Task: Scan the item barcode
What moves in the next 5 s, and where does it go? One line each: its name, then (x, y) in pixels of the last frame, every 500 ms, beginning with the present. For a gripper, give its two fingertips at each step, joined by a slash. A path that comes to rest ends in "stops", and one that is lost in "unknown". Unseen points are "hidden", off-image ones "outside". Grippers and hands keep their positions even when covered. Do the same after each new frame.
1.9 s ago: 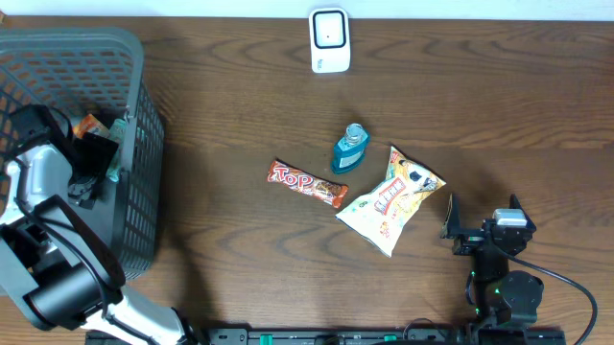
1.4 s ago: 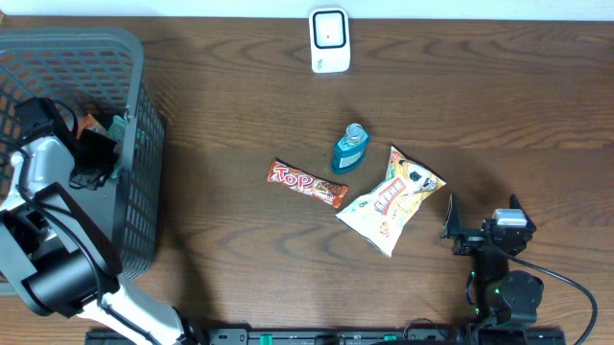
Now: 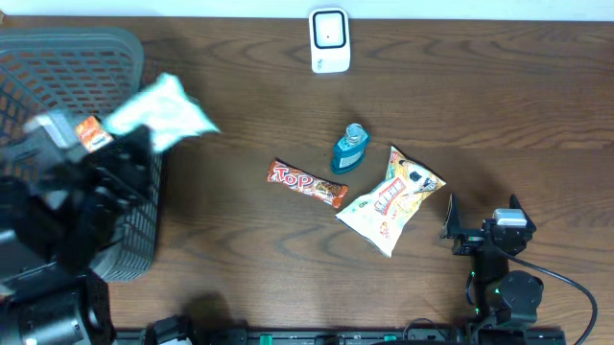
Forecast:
light blue wipes pack: (161, 115) (259, 172) (297, 202) (311, 215) stops
robot's left gripper: (148, 130)/(151, 129) (252, 174)/(254, 174) (298, 201)/(300, 201) (285, 208)/(305, 212) (267, 175)/(312, 185) (230, 152)/(283, 161) (57, 113)/(113, 74) (21, 159)/(52, 109) (49, 151)/(79, 113) (69, 150)/(103, 121) (86, 145)/(109, 128)

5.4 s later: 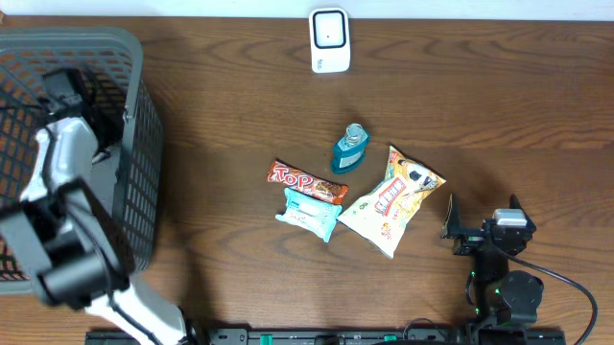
small orange and white packet: hidden (73, 70) (193, 84) (378, 116) hidden hidden (410, 187) stops
robot's left gripper: (79, 146)/(96, 134) (38, 108)/(55, 88) (215, 83)/(237, 75) (371, 128)/(393, 131) (391, 165)/(411, 170) (385, 161)/(419, 172) (365, 133)/(406, 146) (259, 58)/(327, 63) (162, 34)/(238, 34) (80, 67)/(169, 55) (38, 113)/(139, 108)

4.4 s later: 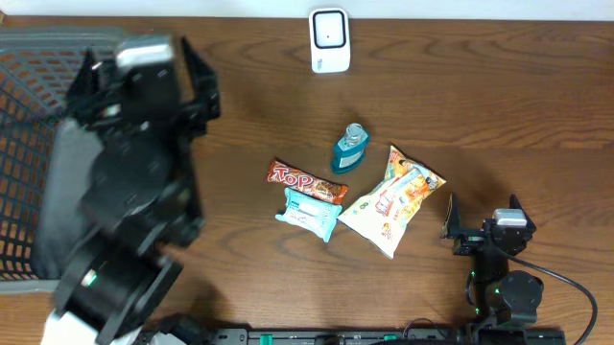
robot's left gripper: (92, 58)/(178, 47) (53, 104)/(149, 99) outside/(57, 183) outside/(39, 255) outside outside outside outside outside/(63, 240) outside/(84, 215) (92, 196)/(165, 194)
robot's right gripper: (454, 195)/(508, 196) (453, 195)/(508, 196) (454, 195)/(508, 196) (454, 195)/(508, 196) (417, 207)/(460, 194) (388, 242)/(408, 218) (391, 238)/(410, 221) (443, 204)/(485, 218) (438, 183)/(480, 200) (425, 190)/(465, 211) (387, 187)/(429, 192)

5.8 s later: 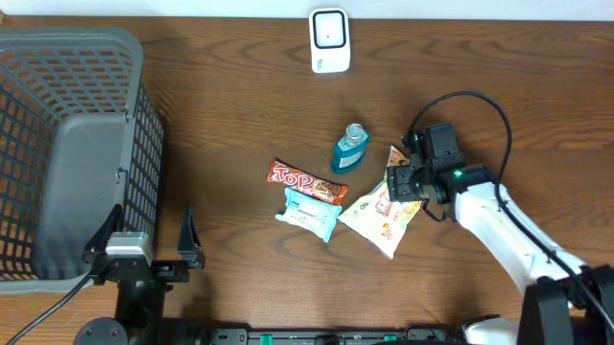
small orange and white packet: (410, 187) hidden hidden hidden (403, 227) (397, 234) (397, 247) (397, 261) (388, 247) (366, 233) (365, 246)
robot's left gripper: (123, 204)/(187, 204) (125, 191)/(194, 202) (170, 178)/(231, 204) (205, 163)/(256, 197) (213, 169)/(261, 206) (224, 174)/(267, 208) (225, 187)/(265, 217) (226, 192)/(266, 219) stops
robot's right gripper: (390, 181)/(422, 179) (402, 180)/(410, 180) (406, 180)/(406, 180) (428, 177)/(428, 177) (411, 221)/(411, 221) (408, 226)/(408, 226) (409, 238)/(409, 238) (410, 263)/(410, 263) (404, 256)/(404, 256) (373, 232)/(373, 232) (377, 253)/(377, 253)

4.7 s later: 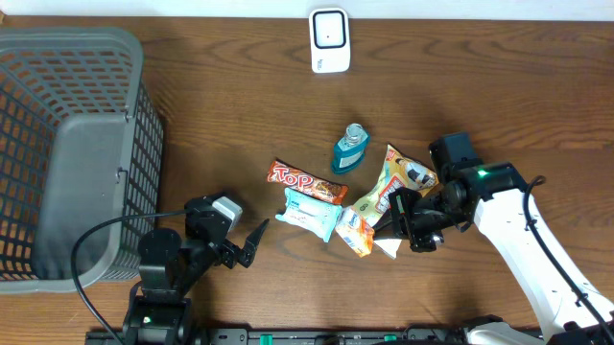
small orange and white packet: (355, 232) (376, 246) (411, 220) (421, 176) (414, 103) (382, 47) (373, 32) (415, 30) (457, 28) (537, 102) hidden
robot's right gripper: (370, 236)/(370, 236) (390, 257)/(390, 257) (427, 216)/(427, 216) (439, 164)/(439, 164) (439, 81)/(439, 81) (401, 32)/(401, 32) (350, 0)/(350, 0) (331, 14)/(331, 14) (376, 2)/(376, 2) (604, 35)/(604, 35) (601, 95)/outside

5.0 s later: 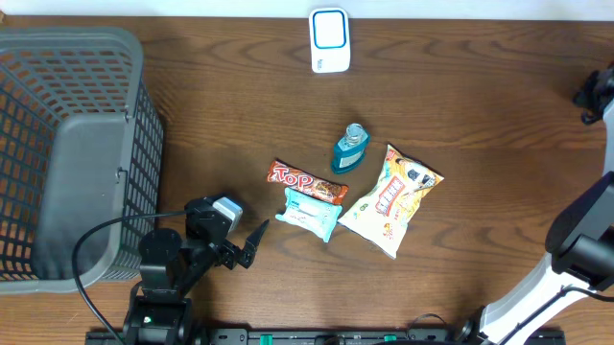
robot's right gripper: (601, 95)/outside (579, 94)/outside (611, 87)/outside outside outside outside outside outside (472, 63)/(502, 97) (380, 95)/(423, 89) (378, 141)/(396, 92)

